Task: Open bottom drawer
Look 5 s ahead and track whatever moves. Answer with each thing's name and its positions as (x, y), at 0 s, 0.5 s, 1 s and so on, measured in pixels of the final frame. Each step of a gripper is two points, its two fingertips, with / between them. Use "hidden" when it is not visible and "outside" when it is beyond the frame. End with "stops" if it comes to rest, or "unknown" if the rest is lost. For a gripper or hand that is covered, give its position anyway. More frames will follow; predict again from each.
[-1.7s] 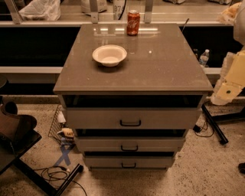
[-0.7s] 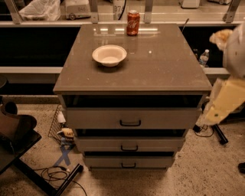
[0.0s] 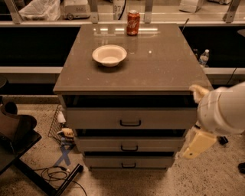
robot gripper with yellow fingers: (191, 88)/(185, 156) (185, 101)/(177, 165) (179, 114)/(169, 174) (177, 119)/(168, 177) (173, 133)/(167, 186) (171, 143)/(166, 191) (169, 149)/(164, 194) (168, 153)/(162, 194) (164, 156)/(159, 194) (161, 159)/(157, 194) (158, 159)/(154, 194)

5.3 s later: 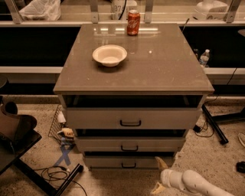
grey drawer with black handle: (129, 161) (129, 161) (129, 161) (129, 161) (129, 161) (129, 161) (129, 161) (129, 163) (129, 164) stops
robot gripper with yellow fingers: (156, 157)/(152, 193) (155, 155)/(152, 190) (153, 153)/(151, 187) (151, 152)/(150, 185) (148, 154)/(149, 182) (146, 155)/(147, 178) (146, 156)/(145, 169) (147, 159)/(146, 171) (148, 163)/(147, 173) (149, 167)/(149, 175) (150, 168)/(151, 176)

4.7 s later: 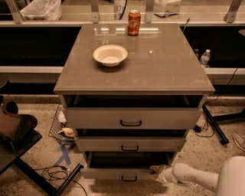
robot gripper with yellow fingers: (150, 168)/(150, 176) (150, 168)/(151, 176) (150, 167)/(151, 176) (150, 167)/(151, 176) (150, 167)/(151, 176) (150, 167)/(151, 176) (150, 167)/(151, 176) (152, 167)/(152, 182) (152, 164)/(152, 186) (151, 163)/(151, 186) (152, 161)/(152, 190)

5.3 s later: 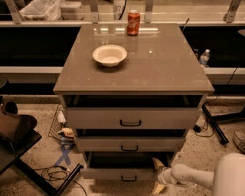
grey drawer with black handle: (129, 166) (129, 166) (129, 168) (129, 169) stops
robot gripper with yellow fingers: (153, 158)/(153, 193) (155, 164)/(154, 192) (162, 170)/(161, 192) (163, 173)/(163, 187) (162, 175)/(163, 186) (163, 176)/(163, 186) stops

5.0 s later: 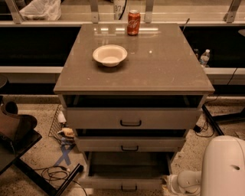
grey drawer with black handle: (129, 171) (129, 171) (129, 171) (129, 171) (129, 171) (129, 173) (129, 175) (129, 178) stops
robot gripper with yellow fingers: (163, 176)/(163, 186) (163, 176)/(163, 186) (163, 175)/(163, 189) (163, 173)/(163, 192) (163, 171)/(163, 194) (165, 176)/(164, 194) (167, 185)/(167, 194) (168, 194)/(169, 194) (168, 194)/(169, 194) (168, 194)/(169, 194) (168, 192)/(169, 194)

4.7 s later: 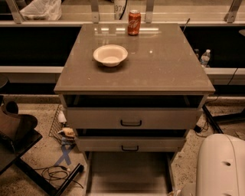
robot gripper with yellow fingers: (168, 194)/(169, 194) (168, 191)/(169, 194) (169, 188)/(170, 194) (168, 187)/(169, 194) (168, 187)/(169, 194) (168, 187)/(169, 194) (168, 187)/(169, 194) (168, 186)/(168, 194) (167, 188)/(166, 194) (158, 191)/(158, 194) (163, 194)/(161, 194)

